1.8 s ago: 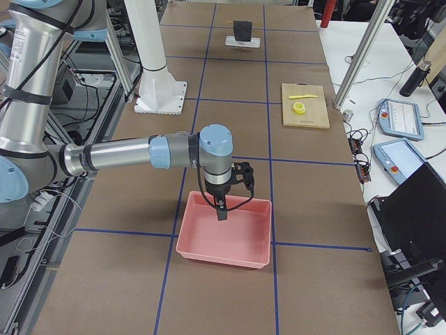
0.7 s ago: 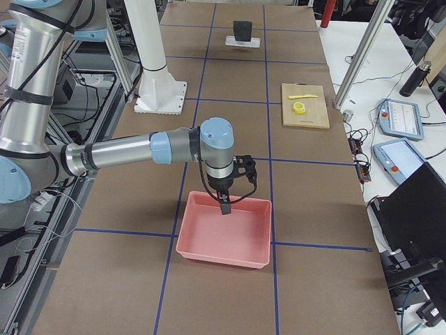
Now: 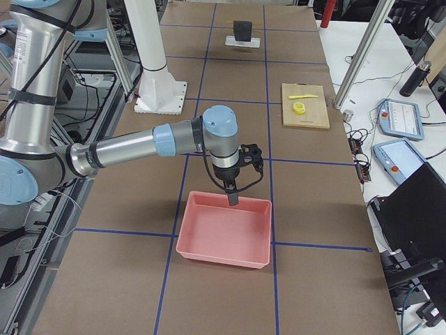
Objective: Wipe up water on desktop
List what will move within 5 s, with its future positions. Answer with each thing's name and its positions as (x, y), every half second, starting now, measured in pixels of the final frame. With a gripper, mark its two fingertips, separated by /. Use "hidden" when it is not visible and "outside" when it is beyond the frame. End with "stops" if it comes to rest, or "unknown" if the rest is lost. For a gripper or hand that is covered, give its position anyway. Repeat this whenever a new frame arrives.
dark grey cloth: (242, 31) (242, 31) (242, 31) (242, 31) (242, 31) (242, 31) (245, 28) (249, 25) (254, 22) (263, 23) (271, 23)
robot's left gripper: outside outside (252, 2)/(249, 5) (245, 15)/(242, 18) (243, 19)/(240, 22) (242, 22)/(240, 23) (242, 23)/(241, 23) (241, 22)/(241, 22) (251, 13)/(251, 13) (266, 6)/(266, 6) (274, 12)/(274, 12)
robot's right gripper: (228, 182)/(233, 203) (231, 179)/(236, 201) (231, 179)/(235, 200) (230, 179)/(235, 201) (230, 180)/(234, 202) (230, 180)/(234, 202) (230, 181)/(234, 203) (230, 180)/(234, 202) (233, 170)/(237, 192) (241, 146)/(245, 167) (250, 124)/(257, 143)

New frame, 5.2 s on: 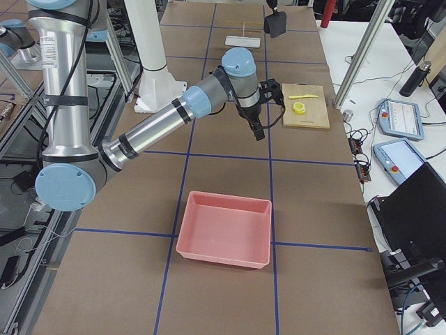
dark grey cloth: (275, 24) (268, 42) (262, 61) (254, 69) (246, 73) (245, 74) (245, 74) (245, 73) (244, 73) stops
robot's left gripper: (274, 19)/(274, 19) (274, 34)/(275, 34) (266, 49)/(266, 49) (253, 59)/(253, 59) (245, 63)/(245, 63) (246, 65)/(246, 65) (248, 64)/(248, 64) (247, 63)/(247, 63) (244, 62)/(244, 62) (242, 63)/(242, 62) (239, 64)/(240, 64)
robot's right gripper: (252, 118)/(260, 135) (255, 103)/(264, 116) (242, 89)/(252, 98) (239, 88)/(249, 94) (239, 88)/(249, 93) (237, 87)/(247, 92) (232, 86)/(242, 91) stops

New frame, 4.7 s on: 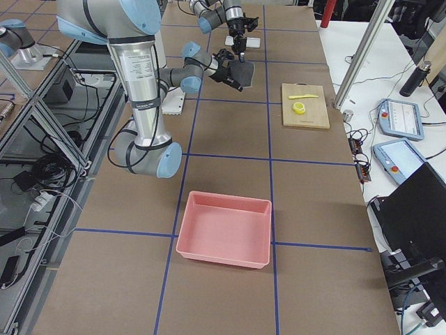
dark grey cloth: (242, 73) (240, 74) (238, 76) (234, 81) (231, 85) (234, 90) (238, 95) (239, 105) (239, 119) (238, 130) (238, 132)
robot's left gripper: (241, 63)/(241, 63) (239, 64)/(239, 63) (239, 63)/(239, 63) (239, 64)/(240, 64) (244, 59)/(247, 56) (262, 44)/(262, 47) (269, 25)/(264, 33) outside/(267, 5) outside outside outside
robot's right gripper: (234, 87)/(241, 90) (235, 87)/(241, 89) (239, 87)/(239, 87) (239, 87)/(239, 87) (240, 86)/(240, 86) (244, 86)/(244, 86) (247, 96)/(247, 96) (249, 116)/(249, 116) (247, 128)/(247, 129) (241, 140)/(241, 140) (232, 155)/(232, 155)

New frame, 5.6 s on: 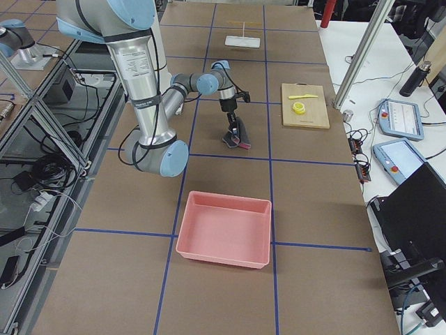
dark grey cloth: (237, 135) (237, 110) (233, 103) (226, 110) (222, 116) (218, 123) (214, 128) (222, 115) (229, 101) (229, 108) (227, 121)
robot's right gripper: (233, 140)/(233, 140) (234, 114)/(234, 114) (231, 96)/(231, 97) (222, 110)/(222, 110) (209, 130)/(209, 130) (201, 147)/(201, 147) (206, 129)/(206, 129) (220, 112)/(220, 113) (228, 93)/(228, 93) (226, 100)/(226, 100) (219, 122)/(219, 122)

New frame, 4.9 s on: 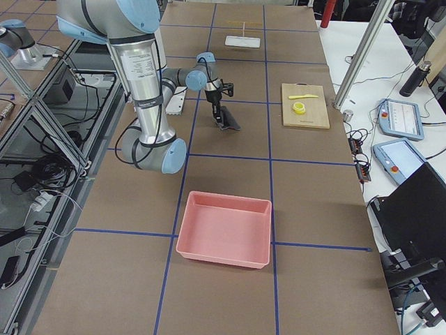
dark grey cloth: (226, 119) (227, 130) (228, 140) (236, 126) (244, 104) (250, 92) (256, 110) (262, 129) (237, 166) (210, 204) (197, 225)
robot's right gripper: (220, 119)/(220, 120) (215, 147)/(215, 147) (217, 152)/(217, 152) (234, 125)/(234, 125) (242, 101)/(242, 101) (245, 86)/(245, 86) (255, 96)/(255, 96) (257, 124)/(257, 124) (240, 167)/(241, 168) (204, 214)/(204, 215) (187, 220)/(187, 220)

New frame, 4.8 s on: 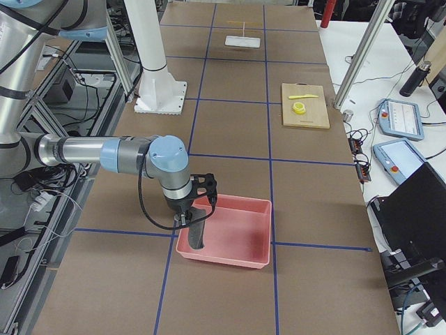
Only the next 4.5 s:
dark grey cloth: (194, 227) (200, 222) (206, 217) (206, 217) (207, 221) (210, 228) stops
robot's right gripper: (189, 222)/(189, 222) (190, 216)/(190, 217) (199, 209)/(199, 210) (198, 210)/(198, 210) (196, 209)/(196, 213) (196, 202)/(198, 221) (197, 209)/(201, 231) (206, 217)/(209, 240) (228, 227)/(229, 252) (240, 220)/(241, 245)

